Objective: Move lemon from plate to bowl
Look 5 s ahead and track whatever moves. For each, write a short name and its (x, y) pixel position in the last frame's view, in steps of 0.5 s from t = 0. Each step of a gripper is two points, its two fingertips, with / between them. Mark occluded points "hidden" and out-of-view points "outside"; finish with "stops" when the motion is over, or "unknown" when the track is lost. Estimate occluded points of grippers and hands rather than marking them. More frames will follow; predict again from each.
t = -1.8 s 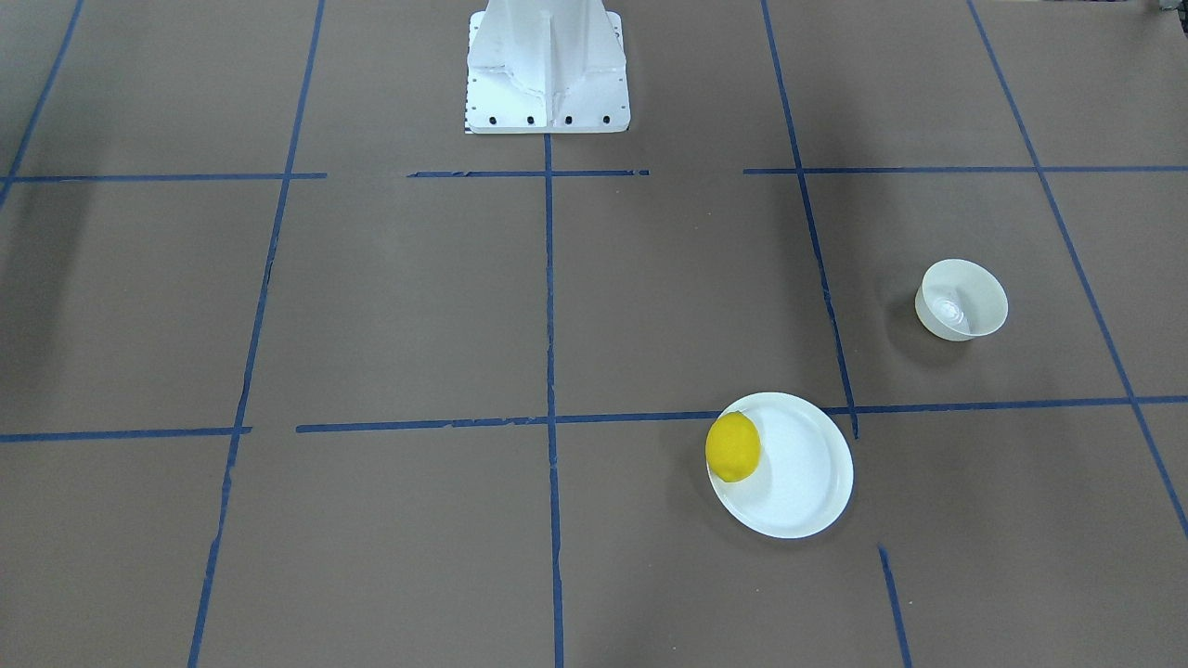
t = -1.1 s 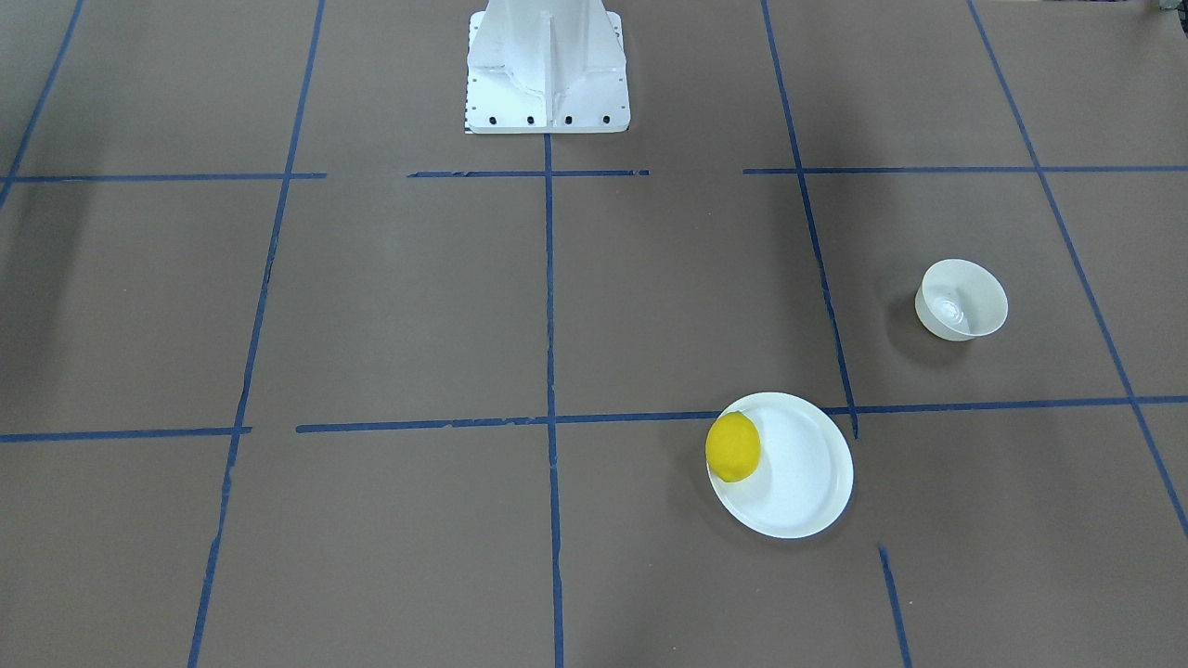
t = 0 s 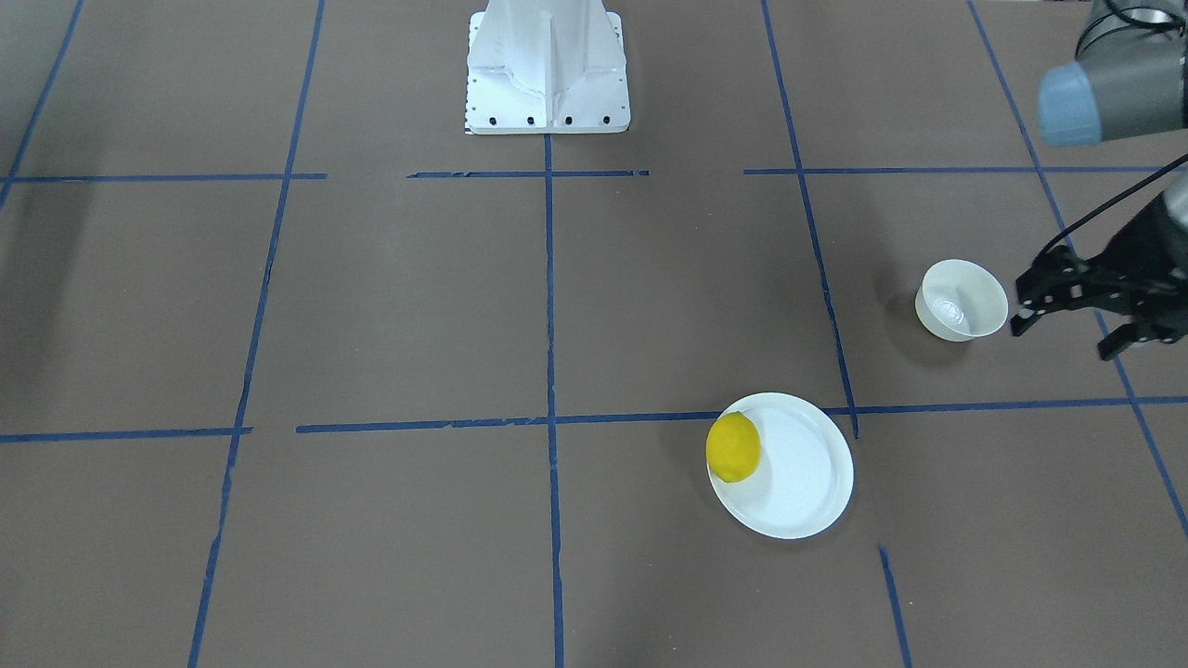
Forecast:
yellow lemon: (733, 447) (733, 447) (733, 447) (733, 447) (733, 447) (733, 447) (796, 417) (898, 367) (986, 320) (1006, 286) (984, 290)
robot's left gripper: (1099, 352)/(1018, 329) (909, 409)/(833, 396) (814, 436)/(742, 430) (780, 449)/(711, 444) (765, 447)/(698, 441) (755, 448)/(701, 442) (800, 449)/(748, 450) (923, 400)/(871, 410) (999, 307)/(949, 312) (1012, 277)/(967, 282) (988, 281)/(946, 287)

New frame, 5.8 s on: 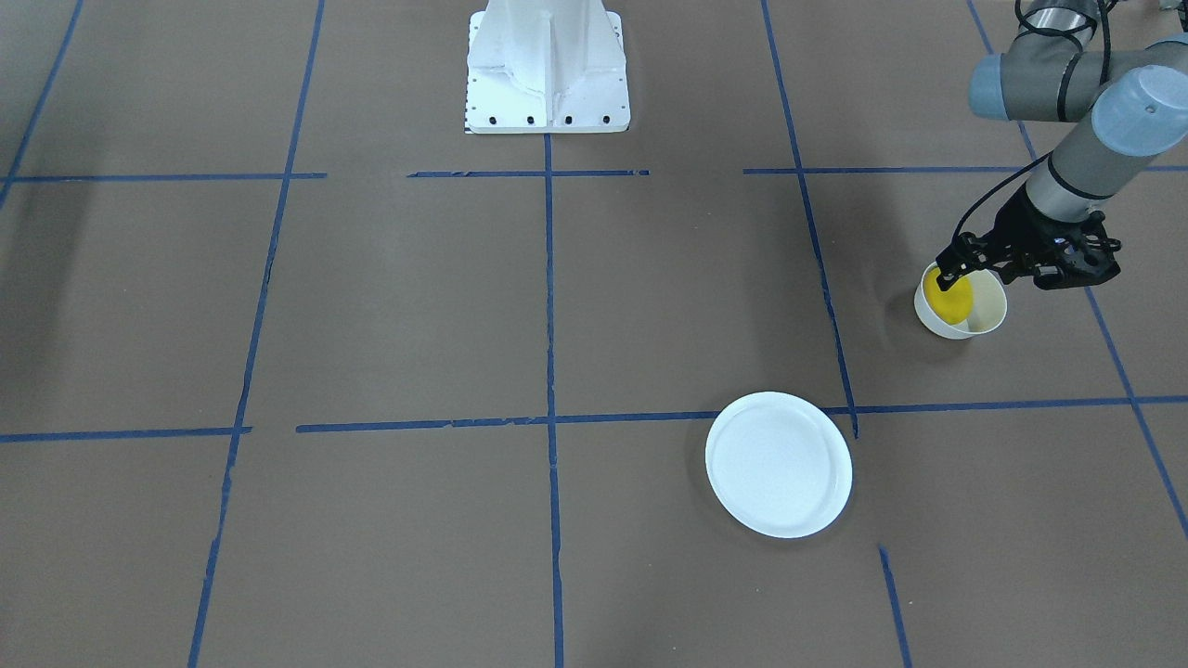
robot's left gripper: (995, 281)/(938, 287) (1097, 271)/(1027, 267) outside outside outside outside outside stops

